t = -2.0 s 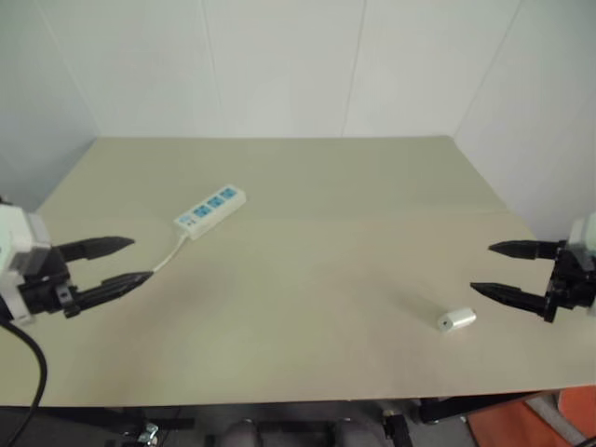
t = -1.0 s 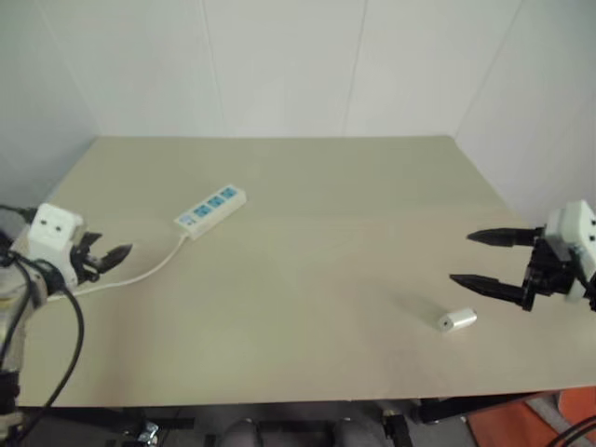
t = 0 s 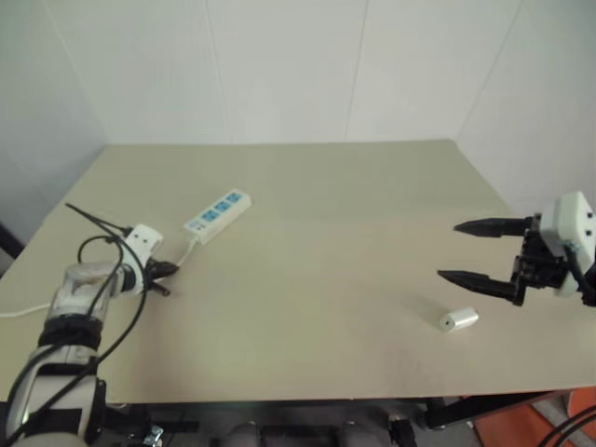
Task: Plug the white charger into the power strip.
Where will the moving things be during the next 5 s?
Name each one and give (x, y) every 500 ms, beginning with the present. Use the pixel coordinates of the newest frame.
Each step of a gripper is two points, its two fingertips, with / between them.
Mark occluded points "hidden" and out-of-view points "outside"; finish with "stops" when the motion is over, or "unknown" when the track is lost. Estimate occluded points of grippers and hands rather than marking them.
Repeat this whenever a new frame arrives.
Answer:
white power strip with blue sockets: (218, 216) (227, 226) (277, 261) (269, 280) (267, 277) (271, 277) (273, 277) (277, 275) (275, 275) (278, 277) (293, 287)
white charger: (459, 319) (462, 320) (463, 322) (448, 315) (451, 317) (456, 318) stops
left gripper: (177, 266)/(180, 268) (200, 282)/(203, 285) (247, 325)/(249, 329) (219, 346)/(221, 351) (185, 308)/(198, 343) (217, 256)/(238, 284) (251, 264)/(277, 290) (258, 267)/(284, 291) (255, 273)/(282, 294) (254, 279)/(278, 299) (265, 283)/(285, 311)

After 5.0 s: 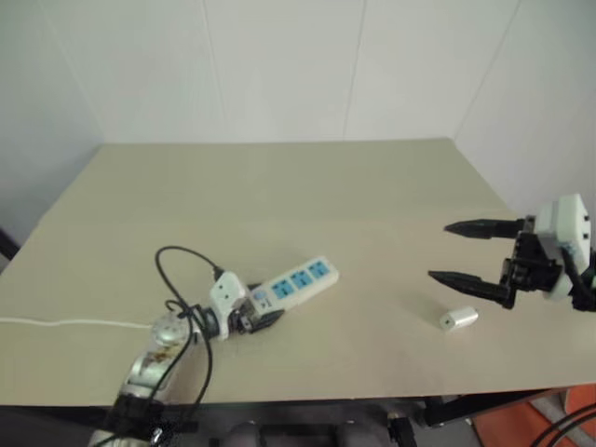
white power strip with blue sockets: (293, 287) (302, 295) (310, 303) (312, 303) (315, 303) (316, 303) (315, 303) (313, 302) (316, 303) stops
white charger: (459, 318) (460, 319) (462, 320) (464, 321) (466, 322) (467, 322) (466, 322) (464, 321) (359, 244) (307, 260) (297, 282)
left gripper: (265, 283)/(285, 311) (273, 285)/(287, 317) (280, 287)/(289, 322) stops
right gripper: (443, 228)/(427, 272) (455, 238)/(442, 282) (467, 248)/(456, 292) (454, 276)/(464, 320) (441, 298)/(464, 340) (438, 303)/(461, 347) (438, 304)/(459, 344) (447, 317)/(456, 339) (353, 232)/(344, 252) (301, 247)/(292, 261) (289, 268)/(282, 283)

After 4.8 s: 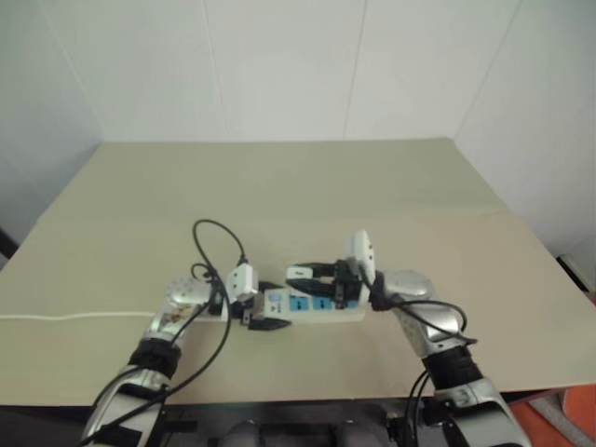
white power strip with blue sockets: (315, 305) (314, 309) (312, 312) (311, 312) stops
white charger: (300, 280) (293, 285) (292, 287) (292, 289) (297, 292) (301, 296) (296, 297) stops
left gripper: (284, 288)/(292, 323) (282, 290)/(291, 328) (281, 292)/(289, 329) (280, 293)/(289, 330) (283, 295)/(290, 332) (286, 297)/(292, 334) (283, 297)/(289, 334) (281, 298)/(288, 335) (282, 298)/(289, 335) (284, 297)/(289, 337) (251, 291)/(255, 334)
right gripper: (292, 266)/(285, 281) (285, 272)/(279, 287) (284, 274)/(278, 289) (285, 276)/(278, 292) (289, 280)/(283, 296) (293, 283)/(287, 299) (288, 285)/(282, 302) (288, 287)/(282, 304) (293, 287)/(286, 311) (302, 286)/(298, 320) (356, 281)/(352, 318)

